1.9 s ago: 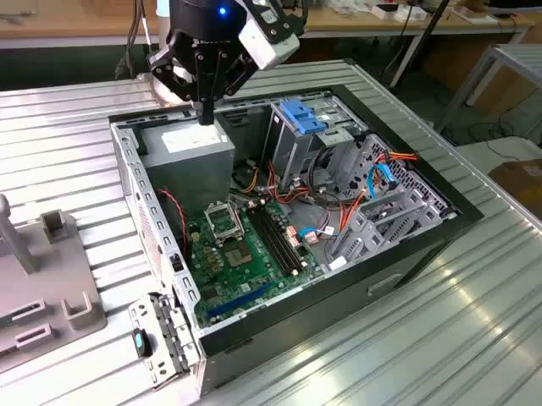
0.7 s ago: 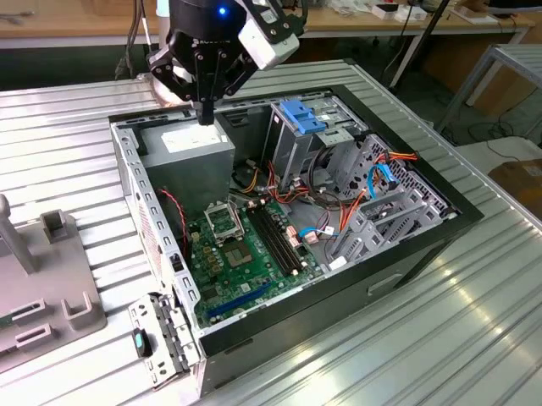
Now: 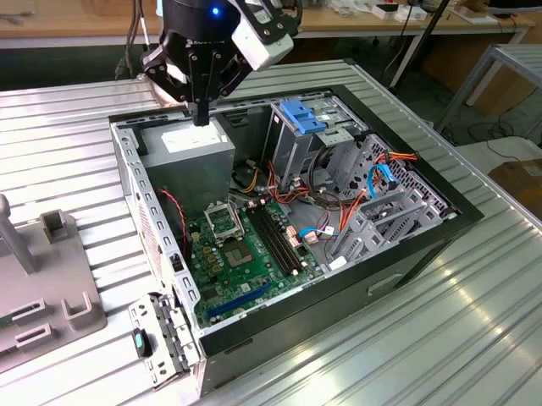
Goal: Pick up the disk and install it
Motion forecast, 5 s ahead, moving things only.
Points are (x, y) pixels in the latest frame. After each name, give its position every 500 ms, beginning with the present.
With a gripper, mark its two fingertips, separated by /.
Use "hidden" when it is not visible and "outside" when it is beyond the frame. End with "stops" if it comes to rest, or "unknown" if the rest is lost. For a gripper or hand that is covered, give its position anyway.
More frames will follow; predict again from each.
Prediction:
gripper: (201, 123)/(200, 123) (194, 124)/(194, 124) (187, 125)/(187, 125) (181, 126)/(181, 126) (174, 128)/(174, 128) (165, 129)/(165, 129) (152, 132)/(151, 132) (141, 133)/(141, 134) (128, 136)/(128, 136) (112, 139)/(111, 139) (95, 142)/(94, 142)

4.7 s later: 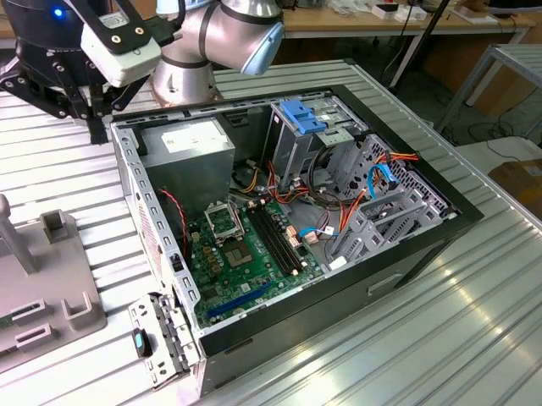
gripper: (103, 140)/(102, 140) (87, 143)/(87, 143) (61, 148)/(60, 148) (27, 154)/(26, 154) outside outside outside outside outside outside outside

